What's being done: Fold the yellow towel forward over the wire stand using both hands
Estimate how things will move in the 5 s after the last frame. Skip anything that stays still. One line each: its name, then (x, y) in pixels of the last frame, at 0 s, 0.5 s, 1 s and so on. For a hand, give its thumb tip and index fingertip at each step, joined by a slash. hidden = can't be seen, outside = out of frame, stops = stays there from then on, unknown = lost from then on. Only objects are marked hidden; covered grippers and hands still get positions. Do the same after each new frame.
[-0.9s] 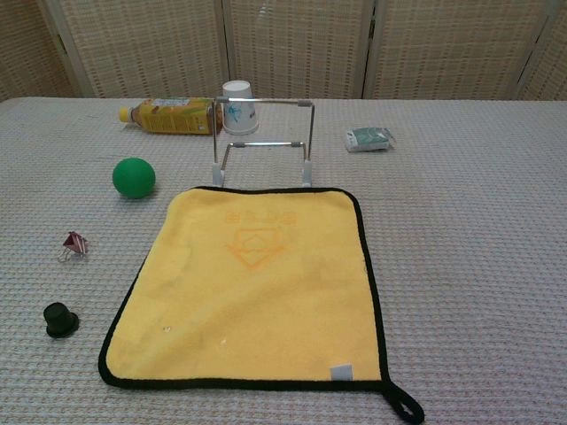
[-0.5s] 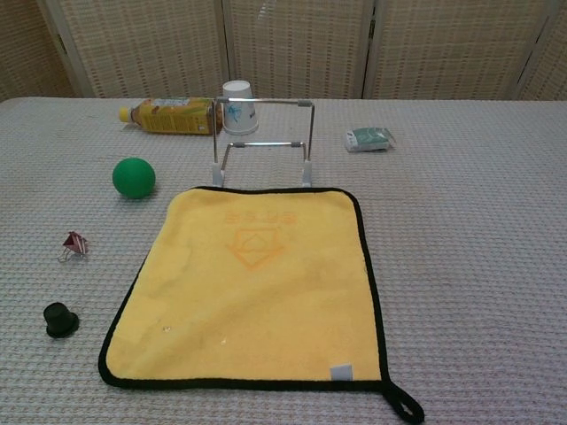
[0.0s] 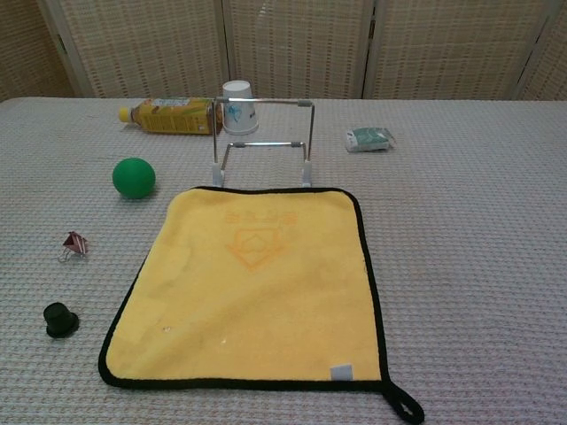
left robot hand: outside (0, 314)/(38, 242) (47, 378)/(92, 320) (83, 384)/(123, 327) (108, 386)/(144, 329) (134, 368)/(153, 330) (139, 354)/(144, 330) (136, 352)/(138, 333) (134, 356)/(135, 335) (132, 358)/(133, 336) (124, 361)/(128, 339)
right robot hand: outside outside outside outside outside outside outside outside (464, 348)/(418, 292) (422, 374)/(380, 323) (384, 381)/(348, 338)

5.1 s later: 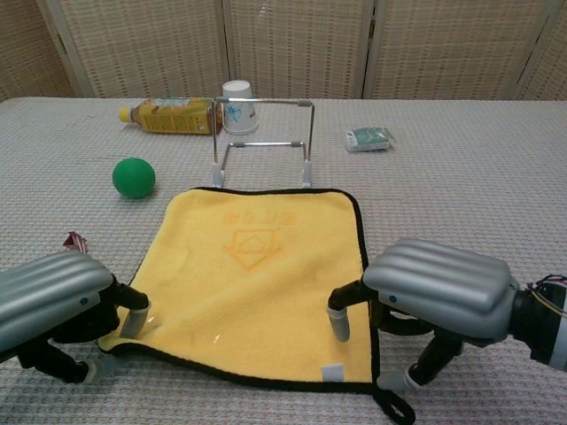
yellow towel with dark backing: (252, 287) (249, 288) (247, 278) (250, 224) (256, 139) (269, 112) (265, 109) (264, 108) (263, 108) (260, 137) (262, 144)
left robot hand: (122, 361)/(127, 339) (121, 362)/(125, 340) (123, 336)/(123, 314) (141, 207)/(133, 184) (162, 64)/(151, 35) (195, 24)/(185, 0) (192, 26)/(187, 0) (197, 23)/(193, 0) (199, 23)/(196, 0) (201, 44)/(197, 0) (184, 60)/(184, 2)
right robot hand: (377, 382)/(343, 340) (362, 379)/(333, 349) (340, 344)/(329, 325) (335, 230)/(325, 208) (341, 86)/(337, 58) (334, 27)/(331, 0) (321, 16)/(322, 0) (318, 16)/(319, 0) (321, 22)/(312, 2) (323, 56)/(321, 1) (351, 60)/(348, 8)

